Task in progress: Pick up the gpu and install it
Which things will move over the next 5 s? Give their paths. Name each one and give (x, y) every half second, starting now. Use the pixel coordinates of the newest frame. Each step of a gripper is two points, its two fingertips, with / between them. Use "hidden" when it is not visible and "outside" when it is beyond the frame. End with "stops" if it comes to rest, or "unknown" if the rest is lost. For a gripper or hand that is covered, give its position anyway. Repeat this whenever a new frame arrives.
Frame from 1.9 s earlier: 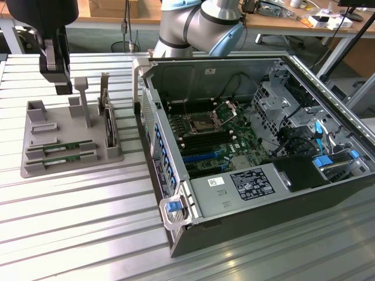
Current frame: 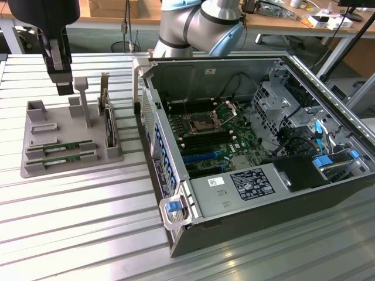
gripper: (65, 91)/(65, 91) (65, 91)/(65, 92) (64, 87)/(66, 95) (64, 86)/(66, 97) (65, 87)/(67, 98) (66, 89)/(67, 100) (66, 92)/(68, 103) (67, 94)/(68, 104) (67, 95)/(68, 106) stops

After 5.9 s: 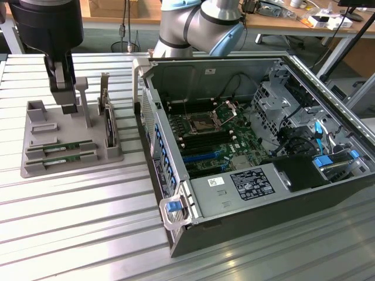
gripper: (68, 100)/(70, 111) (69, 101)/(70, 112) (69, 102)/(70, 112) (69, 104)/(71, 114) (70, 104)/(71, 115) (70, 105)/(71, 115) (70, 106)/(71, 116) (70, 106)/(71, 117) stops

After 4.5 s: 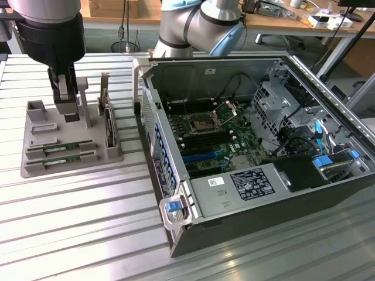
gripper: (70, 108)/(72, 119) (71, 109)/(72, 119) (71, 110)/(72, 120) (71, 111)/(73, 121) (71, 111)/(73, 122) (72, 112)/(73, 123) (72, 113)/(73, 124) (72, 114)/(73, 124) stops

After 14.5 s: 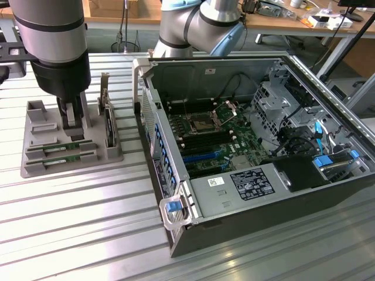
gripper: (76, 127)/(77, 138) (76, 128)/(77, 139) (76, 129)/(78, 139) (76, 130)/(78, 140) (76, 131)/(78, 141) (69, 133)/(70, 143) (66, 134)/(67, 144) (65, 135)/(66, 145) stops

